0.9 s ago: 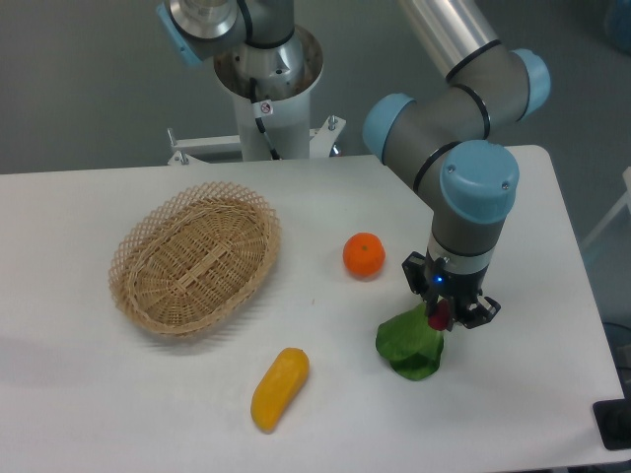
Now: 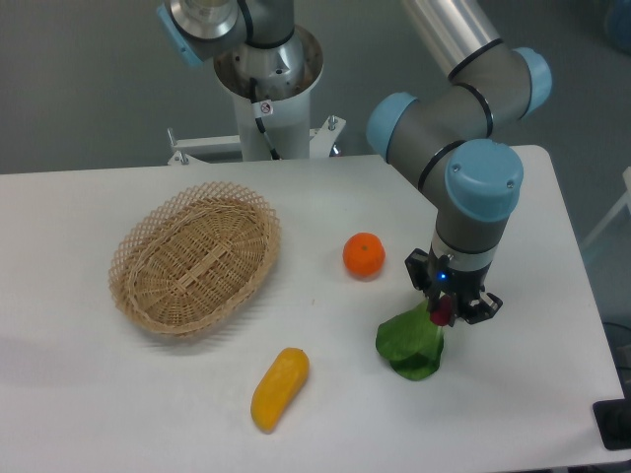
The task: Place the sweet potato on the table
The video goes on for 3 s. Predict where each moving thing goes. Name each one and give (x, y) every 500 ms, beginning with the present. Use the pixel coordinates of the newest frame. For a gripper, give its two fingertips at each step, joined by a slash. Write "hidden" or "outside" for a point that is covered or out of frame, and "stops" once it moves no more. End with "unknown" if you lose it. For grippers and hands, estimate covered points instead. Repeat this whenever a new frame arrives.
purple sweet potato: (445, 309) (455, 264) (451, 231) (424, 230) (423, 236) stops
gripper: (453, 322)/(436, 311) (453, 276)/(441, 263) (439, 243)/(432, 230) (415, 239)/(404, 216) (435, 251)/(412, 210) (466, 264)/(436, 225) (505, 292)/(463, 254)

